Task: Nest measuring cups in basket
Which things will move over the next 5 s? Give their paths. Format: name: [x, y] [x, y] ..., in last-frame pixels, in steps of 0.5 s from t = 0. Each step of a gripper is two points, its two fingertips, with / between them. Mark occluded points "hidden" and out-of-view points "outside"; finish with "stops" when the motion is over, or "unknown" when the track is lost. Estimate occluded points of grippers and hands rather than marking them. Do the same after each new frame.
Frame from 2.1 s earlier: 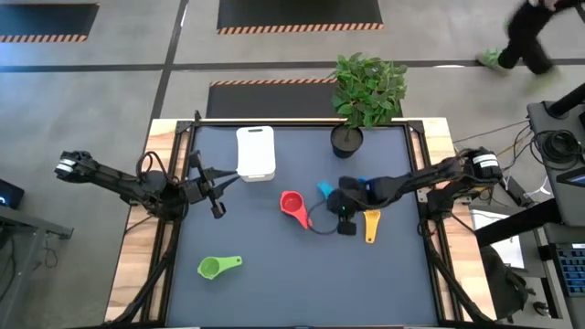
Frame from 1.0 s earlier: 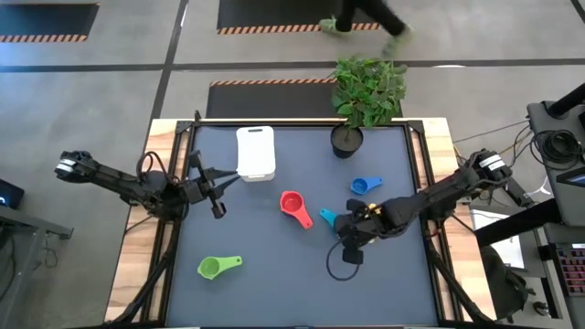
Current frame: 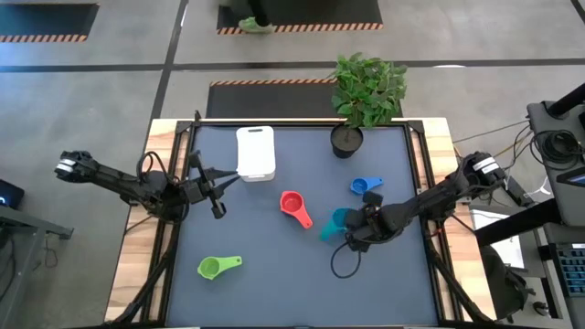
teal measuring cup: [336, 222] [340, 219] [339, 219] [339, 217] [339, 214] [325, 211] [308, 207] [296, 205] stops
robot's right gripper: [354, 221]/[354, 221] [344, 223]/[344, 223] [334, 228]/[336, 220] [334, 229]/[335, 223] [335, 225]/[335, 224] [310, 208]/[310, 207] [295, 209]/[295, 209] [292, 210]/[292, 210] [290, 213]/[291, 207] [302, 201]/[302, 200] [315, 202]/[315, 202]

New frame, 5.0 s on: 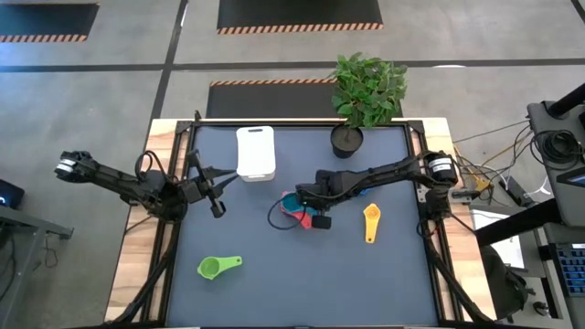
robot's left gripper: [236, 171]/[238, 174] [236, 171]/[238, 174] [236, 171]/[238, 174] [237, 172]/[238, 174] [237, 188]/[237, 191] [247, 223]/[247, 225] [221, 269]/[221, 272] [216, 271]/[216, 280] [214, 267]/[216, 278] [213, 269]/[214, 278] [213, 274]/[213, 274]
robot's right gripper: [315, 202]/[315, 202] [311, 216]/[311, 216] [309, 217]/[309, 217] [305, 215]/[305, 215] [293, 228]/[293, 228] [302, 219]/[302, 219] [315, 206]/[315, 206] stops

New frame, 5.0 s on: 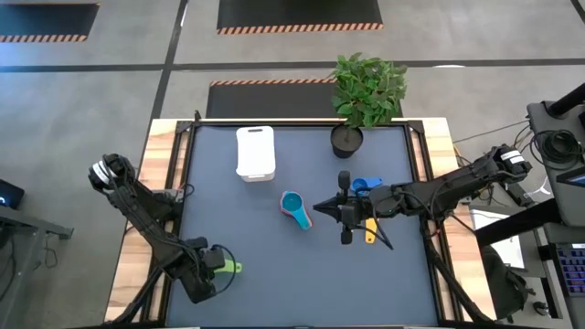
green measuring cup: [218, 266] [233, 259] [264, 229] [275, 221] [286, 213] [296, 207] stops
robot's left gripper: [213, 274]/[213, 274] [226, 265]/[226, 265] [255, 233]/[255, 233] [276, 202]/[276, 202] [287, 204]/[287, 204] [286, 206]/[286, 207] [288, 205]/[286, 209] [278, 214]/[278, 214] [288, 224]/[288, 224] [295, 231]/[295, 231] [298, 229]/[298, 229]

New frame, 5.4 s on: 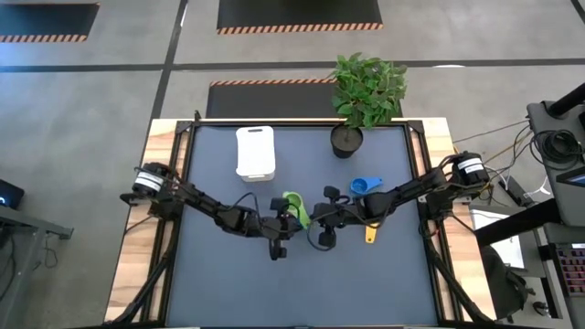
robot's left gripper: [301, 228]/[301, 228] [302, 227]/[302, 227] [295, 224]/[295, 224] [275, 211]/[275, 211] [268, 207]/[268, 207] [268, 207]/[268, 207] [268, 206]/[268, 206] [268, 206]/[268, 206] [268, 206]/[268, 206] [268, 206]/[268, 206] [263, 195]/[263, 195]
robot's right gripper: [309, 217]/[309, 217] [309, 218]/[309, 218] [318, 214]/[318, 214] [342, 207]/[342, 207] [357, 192]/[358, 186] [370, 193]/[370, 179] [367, 187]/[367, 174] [367, 187]/[368, 175] [365, 185]/[365, 174] [364, 185]/[364, 179] [349, 183]/[350, 181]

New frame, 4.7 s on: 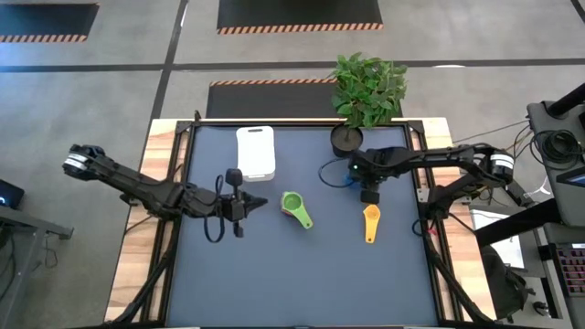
blue measuring cup: [357, 182] hidden hidden [356, 184] [356, 184] [355, 184] [353, 183] [350, 182] [334, 184] [311, 192] [301, 198]
robot's left gripper: [267, 201]/[267, 201] [262, 196]/[262, 196] [261, 201]/[261, 201] [262, 201]/[262, 201] [262, 200]/[262, 200] [262, 200]/[262, 200] [262, 200]/[262, 200] [262, 200]/[262, 200] [262, 200]/[262, 200] [258, 200]/[258, 200] [251, 198]/[251, 198]
robot's right gripper: [362, 182]/[363, 178] [338, 188]/[338, 187] [338, 195]/[338, 191] [355, 185]/[357, 175] [358, 187]/[359, 173] [355, 186]/[356, 173] [353, 189]/[354, 178] [352, 187]/[353, 179] [337, 192]/[339, 185] [313, 202]/[317, 195] [303, 206]/[308, 200]

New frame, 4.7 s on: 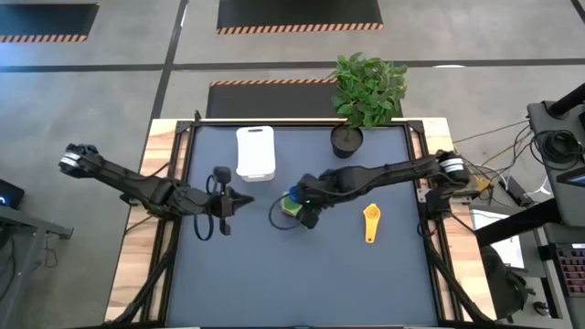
blue measuring cup: [303, 196] [299, 199] [298, 200] [298, 200] [299, 200] [299, 200] [299, 200] [299, 200] [299, 201] [299, 204] [297, 206]
robot's left gripper: [254, 198]/[254, 198] [251, 198]/[251, 198] [251, 198]/[251, 198] [254, 200]/[254, 200] [263, 208]/[263, 208] [284, 228]/[284, 228] [292, 240]/[292, 240] [298, 238]/[298, 238] [300, 235]/[300, 235] stops
robot's right gripper: [307, 205]/[311, 198] [304, 209]/[308, 203] [304, 207]/[308, 201] [314, 198]/[316, 192] [311, 190]/[311, 190] [311, 189]/[311, 189] [309, 190]/[309, 190] [309, 183]/[309, 183] [310, 191]/[310, 191] [309, 208]/[309, 208] [309, 208]/[309, 208]

